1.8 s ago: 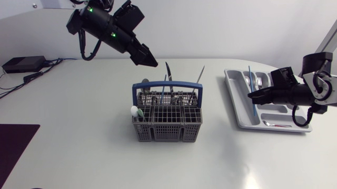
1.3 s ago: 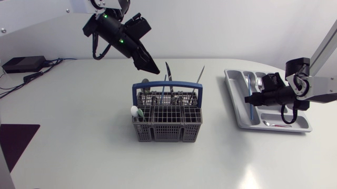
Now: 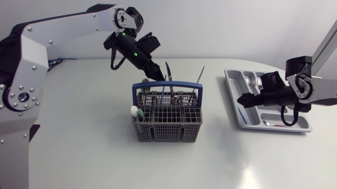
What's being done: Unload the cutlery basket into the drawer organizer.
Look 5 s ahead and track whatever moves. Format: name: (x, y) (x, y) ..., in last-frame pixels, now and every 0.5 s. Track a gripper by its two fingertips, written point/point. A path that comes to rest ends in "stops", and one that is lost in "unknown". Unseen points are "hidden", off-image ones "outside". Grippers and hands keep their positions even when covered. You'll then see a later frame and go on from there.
blue chopstick: (163, 96) (163, 96) (163, 96) (160, 82) (151, 49) (169, 58) (194, 78) (208, 86) (211, 88) (222, 89) (241, 87)
robot's left gripper: (160, 80)/(166, 86) (163, 83)/(167, 89) (165, 86)/(166, 87) (161, 69)/(162, 71) (149, 40)/(150, 42) (157, 16)/(159, 17) (194, 62)/(196, 65) (206, 72)/(209, 74) (208, 72)/(210, 75) (195, 57)/(209, 68) (157, 20)/(176, 30)
robot's right gripper: (236, 102)/(253, 100) (236, 103)/(252, 100) (235, 101)/(252, 99) (233, 102)/(250, 98) (233, 95)/(250, 88) (223, 102)/(238, 85) (209, 116)/(220, 95) (203, 114)/(210, 101) (205, 112)/(206, 110) (212, 117)/(212, 117) (237, 103)/(237, 103)

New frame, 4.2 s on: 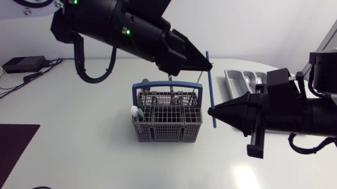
blue chopstick: (211, 89) (230, 88) (248, 87) (248, 91) (245, 100) (246, 110) stops
white plastic spoon: (137, 117) (137, 117) (137, 117) (137, 117) (137, 117) (137, 117) (137, 117) (137, 117) (137, 115) (130, 102) (147, 112)
robot's left gripper: (208, 73)/(211, 76) (179, 35)/(197, 45) (142, 28)/(160, 44) (115, 69)/(129, 88) (108, 89)/(124, 106) (120, 108)/(135, 117) (124, 112)/(135, 117) (132, 111)/(139, 115) (135, 113)/(138, 114) (127, 99)/(130, 100) (122, 88)/(125, 89)
robot's right gripper: (207, 113)/(208, 112) (220, 114)/(221, 114) (247, 101)/(247, 101) (248, 100)/(249, 100) (240, 109)/(241, 109) (233, 100)/(248, 99) (233, 102)/(249, 100) (233, 101)/(249, 98) (233, 101)/(249, 99) (231, 99)/(249, 95) (221, 96)/(239, 86)

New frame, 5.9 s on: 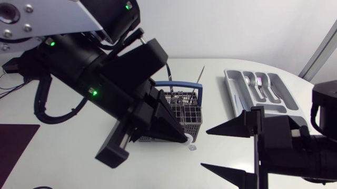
white plastic spoon: (190, 141) (197, 145) (212, 142) (228, 138) (252, 127) (281, 114) (287, 112) (275, 120) (272, 122) stops
robot's left gripper: (183, 145)/(183, 152) (195, 149)/(195, 156) (198, 154)/(198, 161) (173, 99)/(177, 117) (143, 85)/(153, 99) (135, 92)/(146, 104) (133, 94)/(144, 106) (131, 92)/(142, 106) (131, 104)/(141, 122) (125, 111)/(134, 131) (131, 104)/(140, 124)
robot's right gripper: (200, 166)/(206, 132) (198, 164)/(200, 149) (196, 154)/(196, 151) (214, 146)/(215, 146) (251, 126)/(251, 126) (281, 114)/(281, 114) (287, 115)/(288, 115) (276, 121)/(282, 115) (279, 120)/(293, 106) (229, 119)/(242, 101) (174, 116)/(189, 103)

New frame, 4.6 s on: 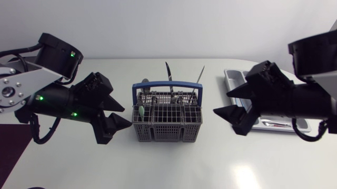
robot's left gripper: (124, 114)/(133, 134) (133, 107)/(142, 126) (128, 113)/(136, 131) (120, 113)/(127, 133) (120, 115)/(127, 136) (122, 116)/(128, 137) (122, 115)/(129, 137) (123, 117)/(129, 139) (122, 120)/(128, 141) (124, 120)/(130, 142) (126, 122)/(132, 144)
robot's right gripper: (214, 113)/(228, 96) (172, 119)/(187, 106) (153, 115)/(168, 101) (137, 107)/(153, 99) (142, 114)/(157, 106) (133, 114)/(148, 107) (133, 114)/(146, 108) (136, 112)/(144, 109) (140, 108)/(141, 108) (135, 103)/(136, 103) (134, 97)/(135, 97)

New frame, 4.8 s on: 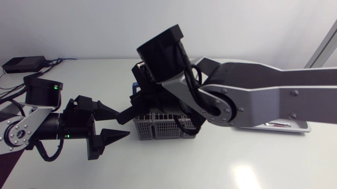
green plastic spoon: hidden hidden (254, 78) (282, 104) (288, 117) (283, 124) (283, 124) (283, 124) (283, 124) hidden hidden
robot's left gripper: (125, 120)/(131, 142) (127, 121)/(133, 143) (126, 119)/(132, 141) (126, 120)/(132, 141) (125, 119)/(132, 141) (125, 119)/(131, 141) (127, 120)/(133, 143) (132, 117)/(139, 140) (144, 119)/(151, 139) (124, 103)/(133, 119) (130, 92)/(133, 94)
robot's right gripper: (134, 101)/(134, 100) (150, 72)/(150, 72) (255, 71)/(256, 71) (283, 101)/(283, 101) (282, 113)/(283, 113) (273, 110)/(285, 107) (222, 95)/(231, 91) (191, 108)/(191, 108) (192, 109)/(192, 109) (200, 122)/(200, 122) (189, 138)/(189, 138)

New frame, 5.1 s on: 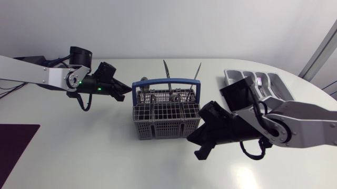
grey cutlery basket with blue handle: (166, 110) (169, 111) (171, 104) (171, 104) (172, 105) (180, 109) (182, 110) (182, 110) (183, 111) (185, 118) (180, 116)
steel table knife: (169, 85) (170, 85) (168, 82) (168, 82) (166, 83) (163, 94) (163, 96) (163, 96) (164, 97) (166, 107) (172, 113)
steel table knife: (192, 86) (193, 85) (184, 75) (184, 75) (180, 73) (166, 79) (162, 80) (162, 80) (163, 81) (158, 89) (148, 105)
large steel spoon: (146, 94) (148, 96) (152, 94) (152, 94) (156, 97) (173, 109) (176, 111) (176, 111) (178, 113) (188, 121) (202, 114)
robot's left gripper: (132, 92)/(134, 94) (138, 98)/(140, 101) (145, 116)/(146, 119) (137, 90)/(139, 93) (149, 100)/(150, 103) (159, 126)/(160, 130) (137, 88)/(139, 91) (149, 78)/(151, 80) (162, 88)/(164, 89) (160, 101)/(161, 103) (148, 118)/(148, 120)
robot's right gripper: (187, 140)/(187, 140) (189, 125)/(189, 125) (194, 108)/(194, 108) (203, 107)/(203, 107) (202, 102)/(202, 102) (190, 86)/(190, 86) (212, 98)/(212, 98) (206, 130)/(206, 130) (205, 137)/(205, 137) (208, 139)/(208, 139) (211, 119)/(211, 119)

